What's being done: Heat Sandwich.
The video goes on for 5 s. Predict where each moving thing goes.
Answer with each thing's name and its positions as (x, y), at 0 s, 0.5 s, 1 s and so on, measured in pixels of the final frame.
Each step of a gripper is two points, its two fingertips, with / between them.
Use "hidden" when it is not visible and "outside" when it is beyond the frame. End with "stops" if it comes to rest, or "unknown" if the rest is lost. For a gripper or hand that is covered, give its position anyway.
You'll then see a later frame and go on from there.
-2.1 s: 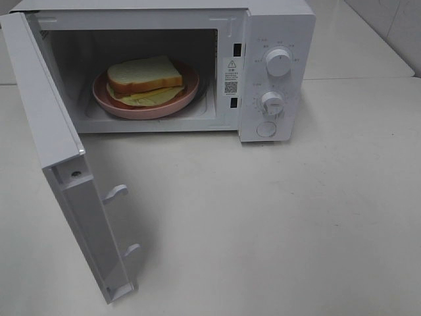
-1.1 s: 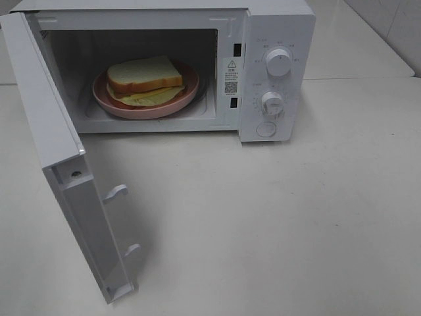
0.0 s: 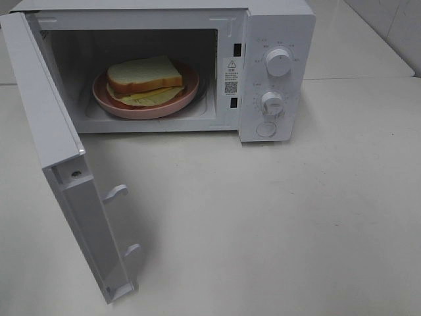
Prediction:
white microwave door: (64, 146) (64, 146) (64, 146) (64, 146) (64, 146) (84, 138) (124, 109) (135, 93) (136, 85) (136, 82) (136, 80)
left gripper: outside outside outside outside outside (42, 101)/(47, 105) (82, 87)/(87, 90) (124, 72)/(129, 74) (157, 63)/(163, 65) (181, 64)/(186, 65) (200, 64)/(205, 65)

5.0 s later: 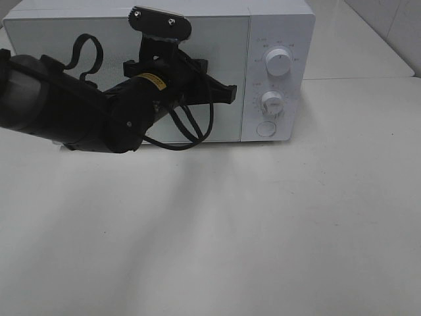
left gripper: (200, 64)/(205, 65) (199, 67)/(205, 68) (185, 95)/(195, 98) (164, 132)/(180, 140) (129, 176)/(142, 189) (77, 209)/(86, 199) outside outside outside outside outside

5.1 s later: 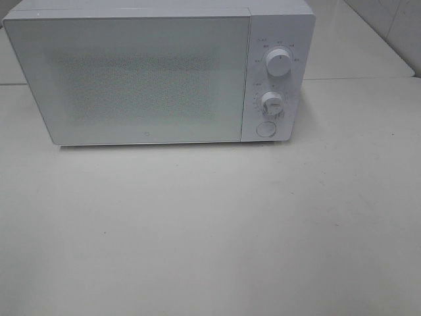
right gripper: outside outside outside outside outside outside outside (409, 79)/(420, 79) (397, 92)/(420, 91) (353, 106)/(403, 104) (309, 115)/(364, 113)

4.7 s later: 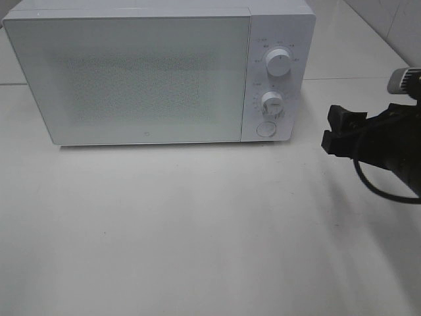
right gripper: (332, 113)/(391, 110) (294, 117)/(347, 115) (267, 117)/(315, 115) (253, 109)/(298, 108) (249, 104)/(291, 103) (255, 103)/(286, 102) (260, 102)/(283, 102) (261, 100)/(282, 105) (265, 96)/(279, 110) (270, 93)/(275, 114) (273, 93)/(271, 114)

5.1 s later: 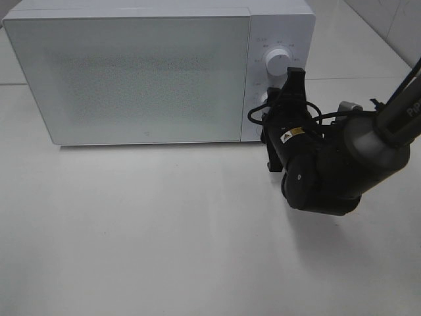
right gripper: (274, 93)/(270, 114) (274, 93)/(270, 114) (273, 92)/(270, 115) (272, 88)/(267, 120) (270, 85)/(267, 125) (265, 97)/(266, 138) (256, 130)/(262, 163) (254, 156)/(260, 181) (270, 176)/(270, 205) (303, 198)/(309, 222) outside

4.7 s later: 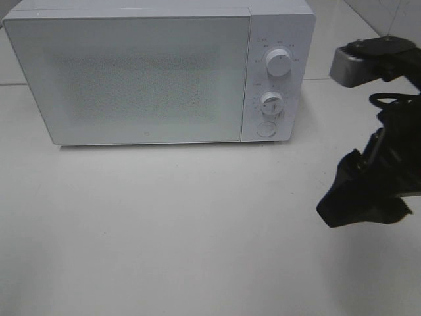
right gripper: (320, 207)/(330, 225) outside outside outside outside outside outside outside outside outside (386, 69)/(417, 68)

